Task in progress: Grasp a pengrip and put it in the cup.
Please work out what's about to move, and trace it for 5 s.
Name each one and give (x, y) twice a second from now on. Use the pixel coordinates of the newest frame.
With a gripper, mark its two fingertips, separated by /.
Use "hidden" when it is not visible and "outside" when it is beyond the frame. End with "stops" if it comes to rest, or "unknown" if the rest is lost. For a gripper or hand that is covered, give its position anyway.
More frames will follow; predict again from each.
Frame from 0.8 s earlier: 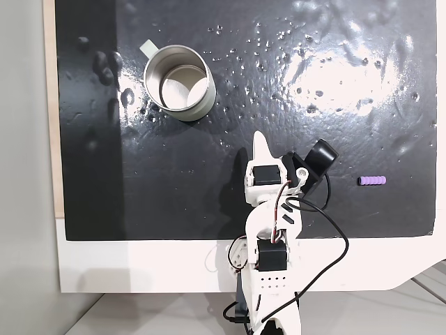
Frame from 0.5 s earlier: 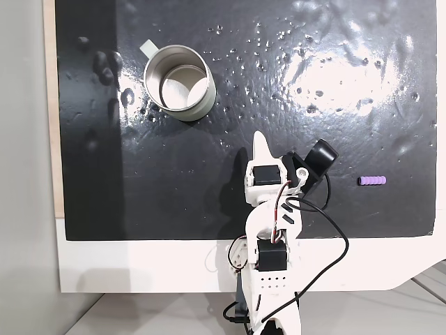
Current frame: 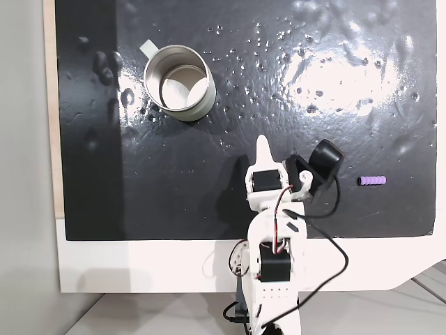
purple pen grip: (372, 180) (372, 180) (372, 180) (372, 180) (372, 180) (372, 180) (372, 180) (373, 186) (391, 183) (392, 159) (383, 140)
gripper: (268, 138)/(268, 138) (330, 171)/(330, 171) (382, 221)/(384, 212) (401, 222)/(409, 187) (389, 204)/(393, 170) (377, 198)/(378, 166) (369, 197)/(370, 171) (373, 193)/(373, 191) (396, 185)/(396, 184) (412, 168)/(412, 166) (361, 109)/(361, 108)

